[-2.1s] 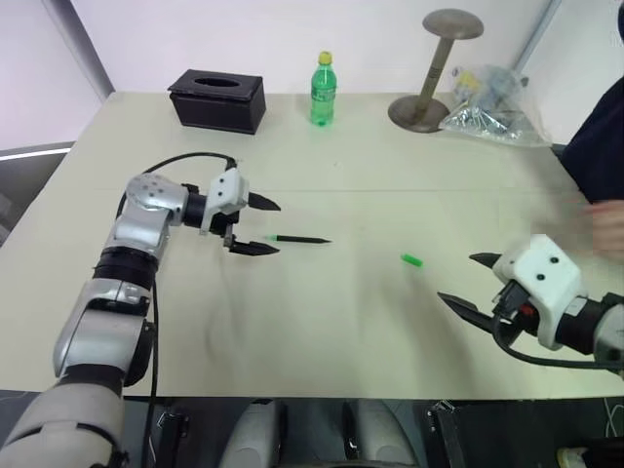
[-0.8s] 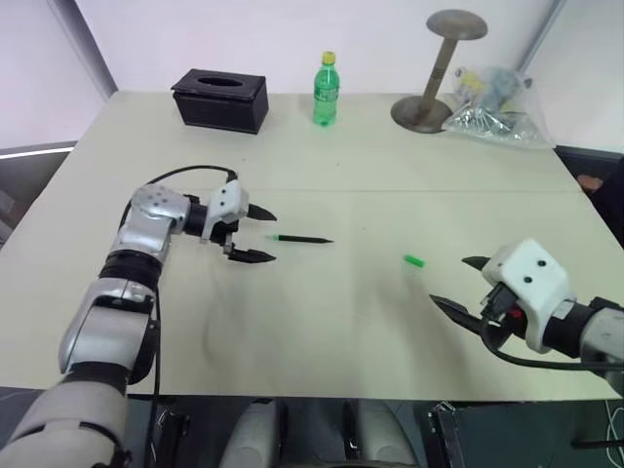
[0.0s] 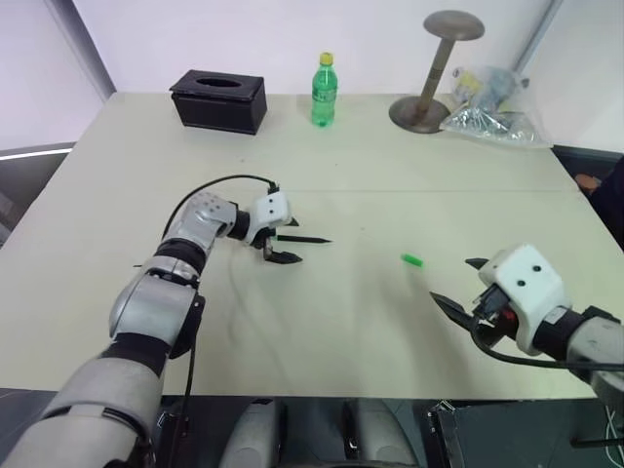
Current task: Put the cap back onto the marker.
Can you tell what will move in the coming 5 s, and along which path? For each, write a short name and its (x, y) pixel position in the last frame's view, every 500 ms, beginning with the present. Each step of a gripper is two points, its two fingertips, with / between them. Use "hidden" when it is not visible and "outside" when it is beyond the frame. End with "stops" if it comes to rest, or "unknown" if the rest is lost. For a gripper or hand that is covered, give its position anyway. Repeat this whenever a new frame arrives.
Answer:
black marker: (298, 239) (298, 240) (296, 246) (305, 235) (315, 222) (307, 222) (304, 221) (309, 237) (333, 239) (341, 233) (349, 233)
green marker cap: (411, 259) (411, 259) (411, 259) (411, 259) (411, 259) (413, 258) (415, 255) (419, 267) (411, 249) (403, 246) (398, 244)
left gripper: (299, 225)/(302, 259) (298, 235)/(300, 255) (296, 243)/(297, 249) (305, 232)/(305, 239) (314, 218)/(313, 226) (307, 219)/(306, 226) (304, 218)/(303, 225) (311, 234)/(309, 241) (335, 236)/(332, 242) (342, 229)/(340, 236) (348, 229)/(347, 236)
right gripper: (464, 260)/(429, 292) (466, 261)/(430, 292) (468, 261)/(432, 292) (450, 253)/(421, 281) (428, 243)/(407, 266) (421, 248)/(407, 265) (415, 253)/(410, 259) (421, 263)/(416, 271) (412, 245)/(408, 254) (405, 242)/(400, 250) (400, 239)/(395, 248)

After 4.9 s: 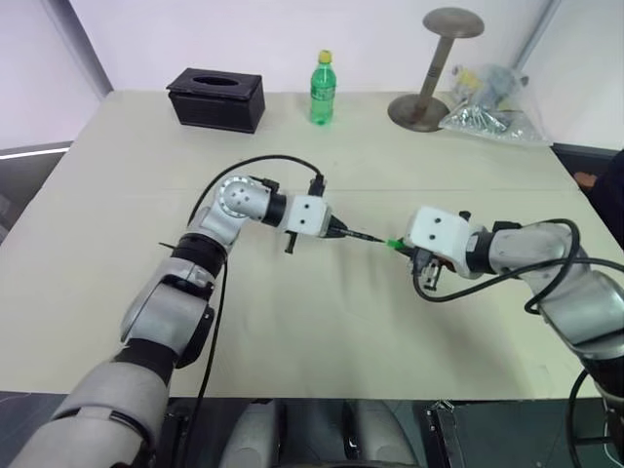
black marker: (348, 233) (351, 231) (352, 232) (353, 231) (348, 230) (350, 231) (349, 232) (349, 233) (353, 235) (313, 238) (291, 250)
green marker cap: (398, 245) (397, 242) (395, 240) (397, 241) (389, 237) (383, 239) (382, 239) (382, 240) (387, 244) (346, 239) (323, 245)
left gripper: (348, 229)/(346, 236) (350, 227)/(348, 234) (351, 228)/(349, 234) (352, 227)/(350, 234) (347, 226)/(345, 233) (350, 228)/(348, 235) (349, 229)/(347, 235) (350, 230)/(348, 236) (354, 232)/(352, 239) (315, 235)/(314, 242) (292, 247)/(293, 254)
right gripper: (400, 240)/(395, 249) (399, 238)/(395, 247) (397, 236)/(393, 245) (398, 237)/(394, 246) (391, 234)/(387, 242) (386, 235)/(381, 243) (385, 236)/(380, 244) (387, 235)/(381, 249) (404, 232)/(392, 270) (429, 232)/(410, 275) (425, 233)/(404, 276)

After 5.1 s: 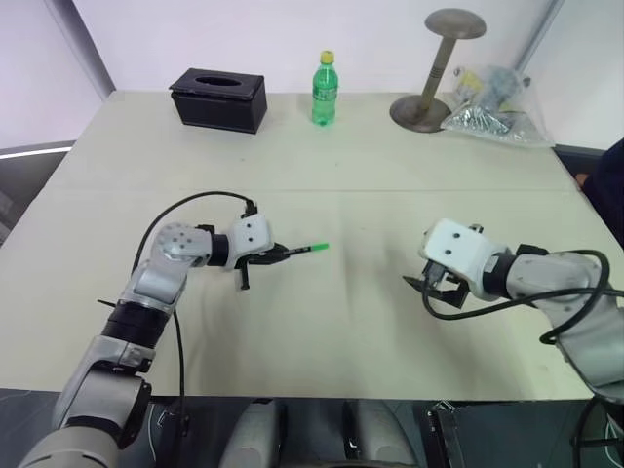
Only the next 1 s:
black marker: (288, 253) (270, 249) (251, 256)
green marker cap: (319, 247) (295, 236) (272, 235)
left gripper: (289, 250)/(290, 256) (270, 246)/(272, 253) (251, 254)/(255, 259)
right gripper: (423, 233)/(402, 276) (411, 235)/(390, 279) (399, 235)/(378, 279)

